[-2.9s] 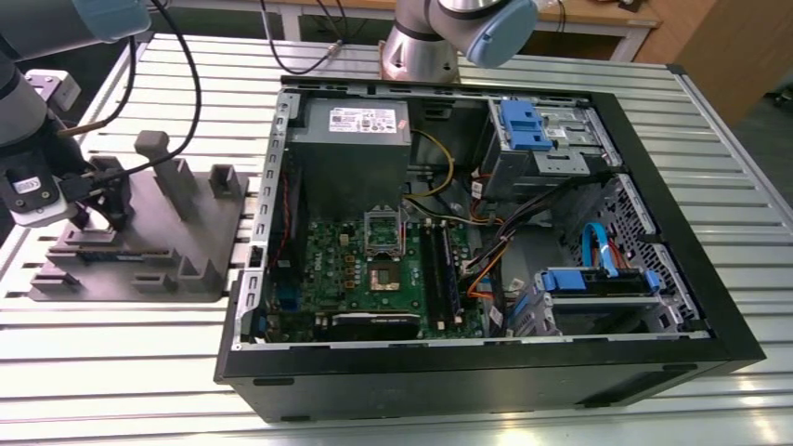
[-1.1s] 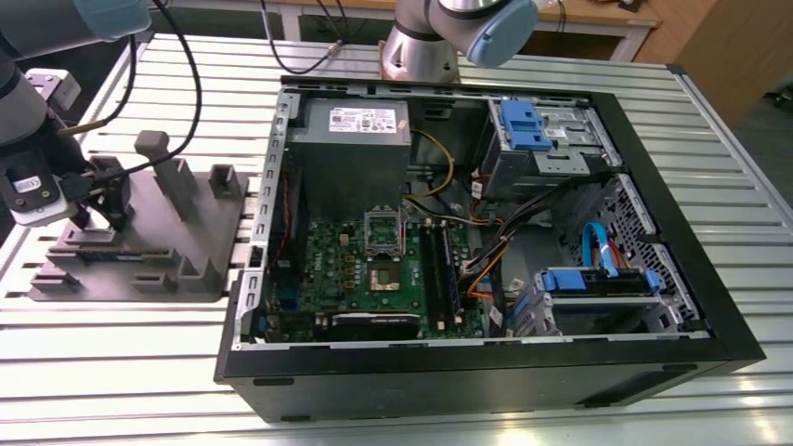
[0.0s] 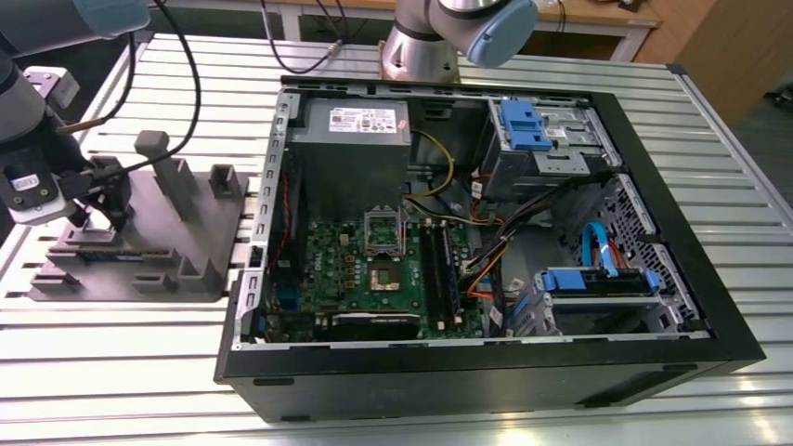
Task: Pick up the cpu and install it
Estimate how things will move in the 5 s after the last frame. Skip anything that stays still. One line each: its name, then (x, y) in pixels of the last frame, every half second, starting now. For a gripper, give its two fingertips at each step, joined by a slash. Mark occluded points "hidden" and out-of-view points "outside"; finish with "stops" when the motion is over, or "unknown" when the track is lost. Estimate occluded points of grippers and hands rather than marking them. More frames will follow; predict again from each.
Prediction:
silver cpu chip: (98, 219) (98, 219) (98, 219) (98, 219) (98, 219) (98, 219) (98, 219) (95, 216) (91, 211) stops
gripper: (125, 228)/(91, 227) (125, 227)/(90, 226) (125, 227)/(90, 226) (125, 227)/(90, 226) (125, 227)/(90, 226) (125, 227)/(90, 227) (122, 227)/(93, 227) (121, 225)/(91, 225) (114, 217)/(83, 216) stops

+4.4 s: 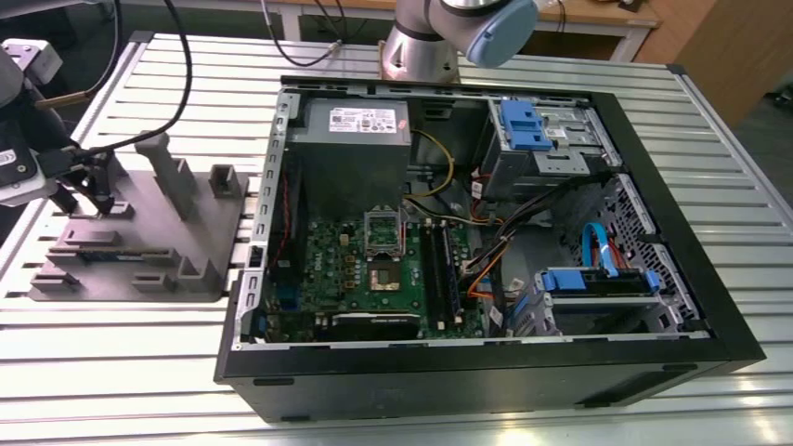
silver cpu chip: (87, 207) (87, 207) (86, 206) (83, 203) (80, 200) (78, 197) (76, 195) (74, 193) (72, 191) stops
gripper: (111, 214)/(80, 213) (111, 214)/(80, 213) (111, 214)/(80, 213) (110, 212)/(79, 212) (107, 209)/(75, 208) (103, 204)/(71, 204) (100, 200)/(67, 199) (97, 196)/(64, 196) stops

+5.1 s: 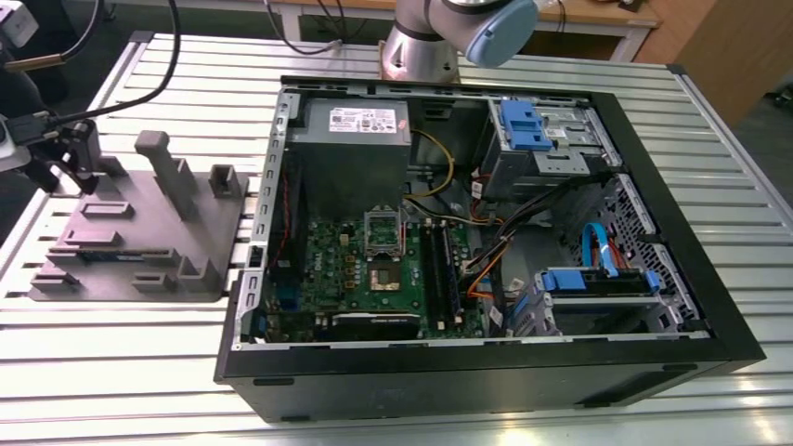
silver cpu chip: (68, 187) (66, 184) (64, 182) (63, 181) (61, 179) (60, 178) (58, 174) (56, 172) (54, 171) stops
gripper: (95, 194)/(62, 193) (92, 190)/(59, 190) (91, 189)/(57, 188) (90, 187)/(56, 187) (89, 186)/(55, 185) (87, 184)/(53, 184) (85, 182)/(50, 181) (83, 180)/(49, 179) (82, 178)/(47, 178) stops

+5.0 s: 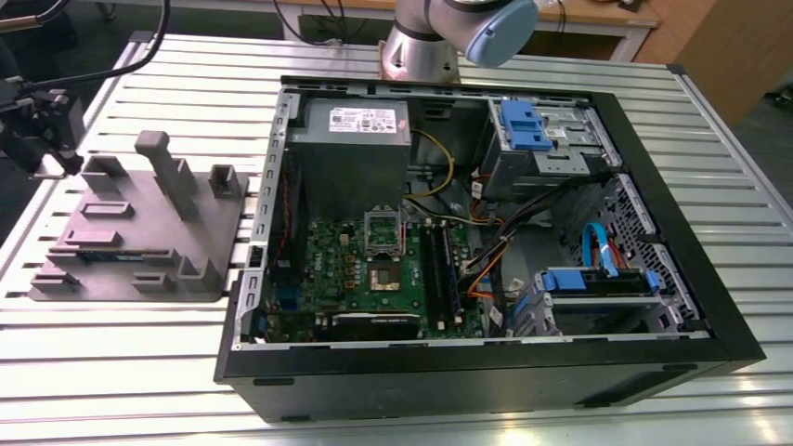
silver cpu chip: (51, 166) (48, 163) (44, 159) (40, 155) (36, 150) (28, 141) (19, 132) (11, 120) (5, 111) hidden hidden
gripper: (79, 175)/(44, 174) (77, 172)/(41, 171) (73, 168)/(38, 167) (71, 164)/(34, 163) (66, 158)/(29, 157) (59, 150)/(21, 149) (51, 141)/(13, 140) (43, 130)/(3, 129) (35, 120)/outside (29, 113)/outside (24, 107)/outside

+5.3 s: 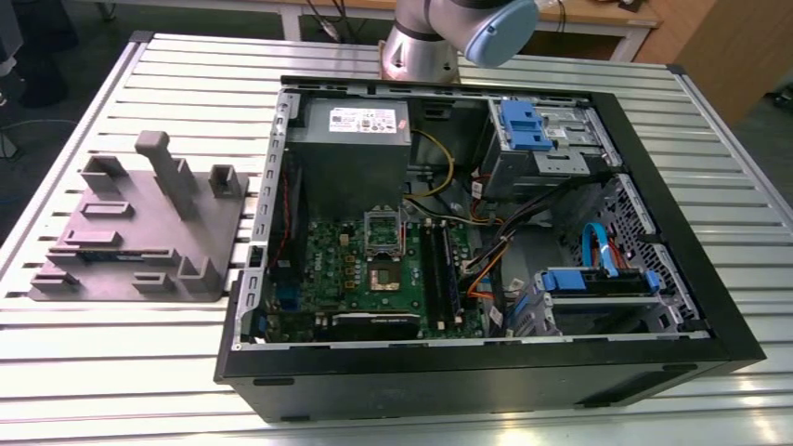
gripper: (20, 102)/outside (12, 93)/outside (3, 81)/outside outside outside outside outside outside outside outside (31, 49)/outside

